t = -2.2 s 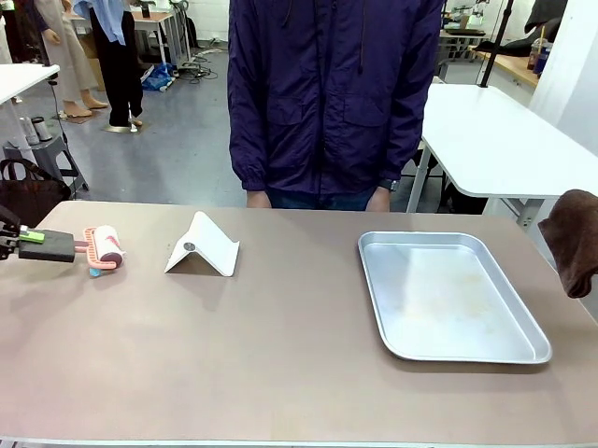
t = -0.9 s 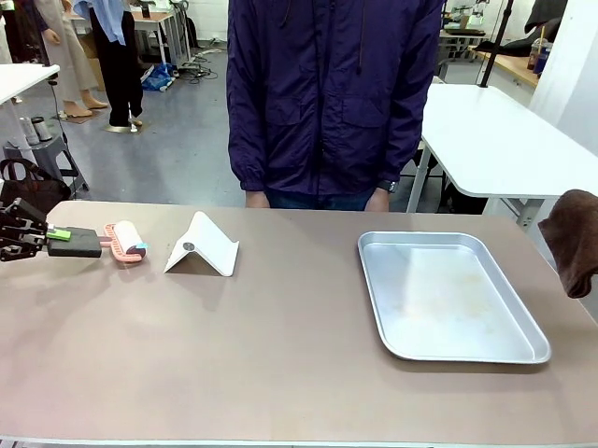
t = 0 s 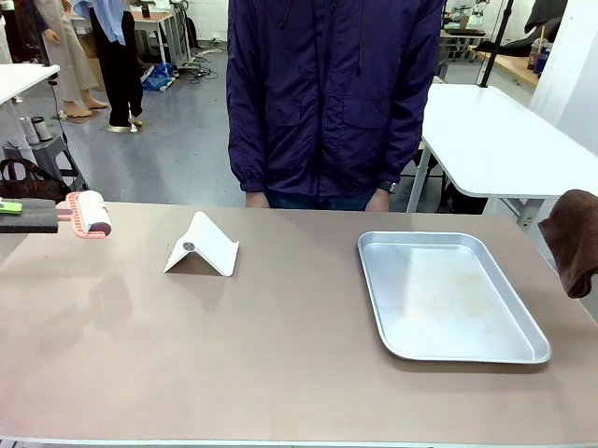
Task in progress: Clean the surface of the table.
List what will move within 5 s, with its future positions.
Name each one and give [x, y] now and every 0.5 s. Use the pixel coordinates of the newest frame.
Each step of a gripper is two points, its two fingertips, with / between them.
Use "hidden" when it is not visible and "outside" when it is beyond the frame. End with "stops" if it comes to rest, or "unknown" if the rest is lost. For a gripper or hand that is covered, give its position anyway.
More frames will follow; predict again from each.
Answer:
pink lint roller with black handle: [53, 216] [2, 213] [3, 223] [4, 233] [5, 235] [5, 235] [5, 235] [18, 231] [31, 228] [82, 217] [141, 205]
blue paper scrap: hidden hidden hidden hidden hidden hidden hidden hidden [25, 252] [86, 241] [163, 228]
brown towel: [575, 240] [575, 240] [575, 240] [575, 240] [575, 240] [575, 240] [575, 240] [546, 229] [517, 218] [449, 224] [370, 235]
robot's left gripper: [19, 211]/[19, 219] outside outside outside outside outside outside outside outside [13, 183]/[15, 195] [102, 182]/[100, 192]
robot's right gripper: [593, 222]/[596, 216] [593, 222]/[596, 216] [593, 222]/[596, 216] [593, 222]/[596, 216] [593, 222]/[596, 216] [593, 222]/[596, 216] [593, 222]/[596, 216] [593, 222]/[596, 216] [535, 208]/[537, 202] [419, 181]/[420, 176] [348, 211]/[348, 206]

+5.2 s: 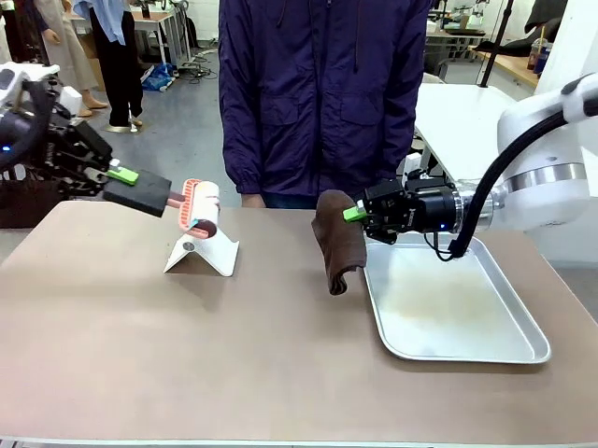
pink lint roller with black handle: [165, 201] [173, 203] [175, 203] [192, 219] [203, 225] [205, 227] [206, 232] stops
blue paper scrap: [193, 223] [199, 222] [202, 223] [213, 245] [221, 253] [225, 251] [228, 258] stops
brown towel: [339, 239] [344, 246] [339, 248] [323, 265] [312, 275] stops
robot's left gripper: [135, 182]/[132, 191] [146, 184]/[143, 194] [149, 185]/[146, 193] [173, 205]/[168, 210] [189, 203]/[182, 208] [191, 204]/[184, 209] [192, 211]/[185, 216] stops
robot's right gripper: [340, 222]/[340, 217] [344, 229]/[344, 224] [340, 231]/[340, 226] [320, 250]/[319, 245] [310, 260]/[309, 256] stops

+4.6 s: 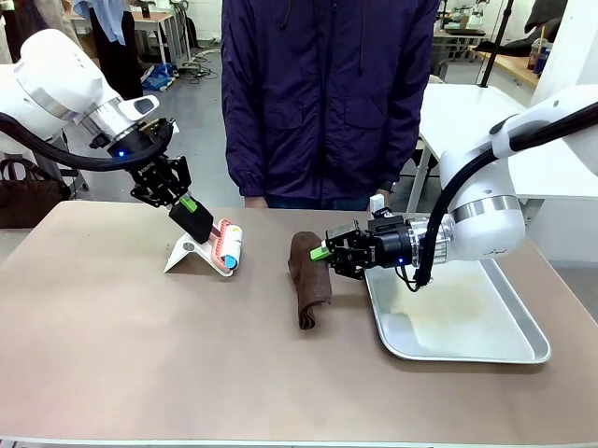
blue paper scrap: [230, 261] [231, 261] [232, 261] [232, 267] [232, 288] stops
brown towel: [310, 278] [310, 279] [311, 281] [316, 291] [324, 292] [332, 290] [335, 295] stops
robot's left gripper: [194, 212]/[187, 216] [198, 207]/[179, 219] [197, 211]/[175, 224] [197, 204]/[167, 222] [192, 195]/[161, 214] [170, 177]/[142, 200] [123, 162]/[108, 195] [102, 202]/[96, 229] [97, 223]/[96, 255] [94, 210]/[98, 246] [92, 210]/[96, 246]
robot's right gripper: [308, 262]/[307, 257] [308, 261]/[307, 256] [316, 274]/[310, 245] [319, 280]/[311, 251] [332, 278]/[313, 251] [345, 257]/[319, 236] [337, 231]/[324, 198] [383, 247]/[396, 204] [479, 243]/[510, 198] [483, 259]/[496, 221] [493, 254]/[512, 214]

